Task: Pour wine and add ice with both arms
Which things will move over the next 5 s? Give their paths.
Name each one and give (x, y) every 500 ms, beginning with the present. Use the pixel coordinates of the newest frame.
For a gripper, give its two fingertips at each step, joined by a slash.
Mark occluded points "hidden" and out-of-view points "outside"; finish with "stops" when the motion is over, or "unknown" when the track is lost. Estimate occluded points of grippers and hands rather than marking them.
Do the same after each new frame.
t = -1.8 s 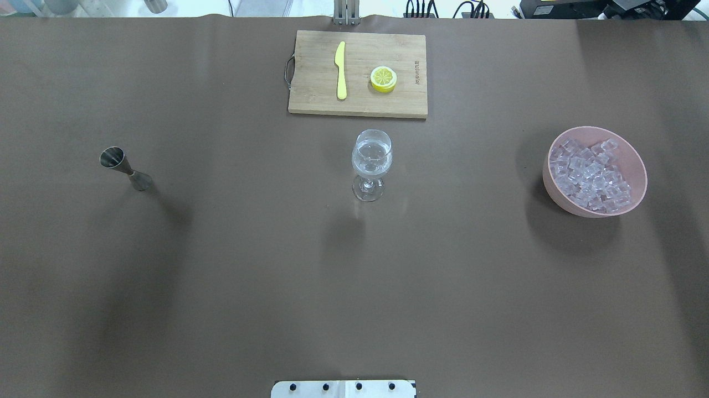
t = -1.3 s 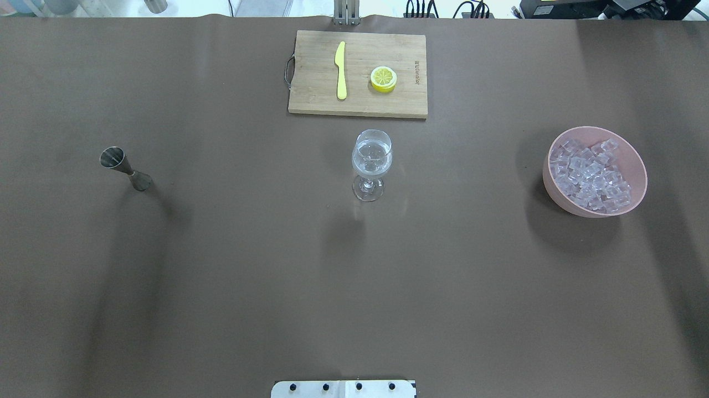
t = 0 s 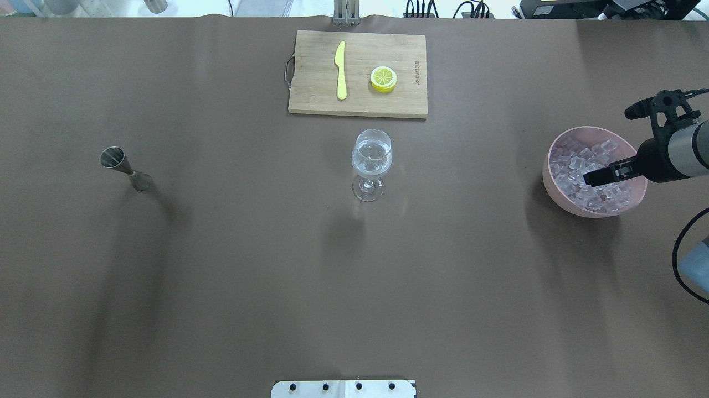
clear ice cube: (580, 178) (580, 178) (580, 178) (585, 173) (592, 164) (587, 141) (535, 113) (466, 111) (396, 127) (370, 135) (369, 138)
robot's right gripper: (588, 180)/(627, 168) (584, 184)/(617, 169) (581, 181)/(608, 166) (589, 172)/(600, 166) (594, 167)/(603, 161) (596, 143)/(606, 138) (542, 105)/(555, 104) (442, 103)/(456, 107) (379, 122)/(393, 127) (370, 138)/(384, 142) (371, 141)/(384, 144)

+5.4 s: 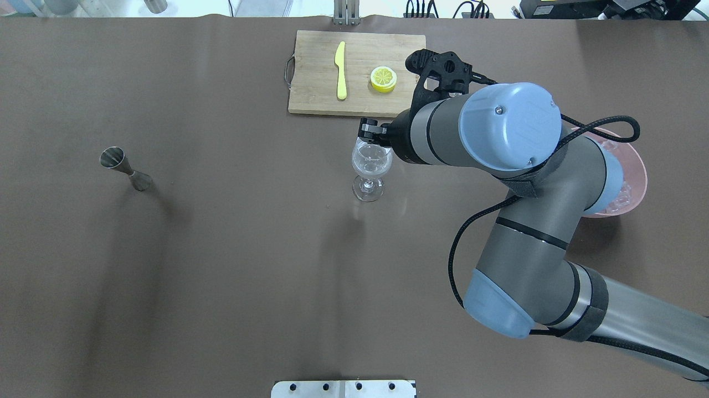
clear ice cube: (368, 142) (369, 149) (371, 153) stops
robot's right gripper: (372, 138)/(386, 141) (373, 137)/(387, 140) (361, 134)/(405, 141) (373, 125)/(421, 132) (468, 93)/(516, 94) (599, 102)/(647, 92) outside outside outside outside outside

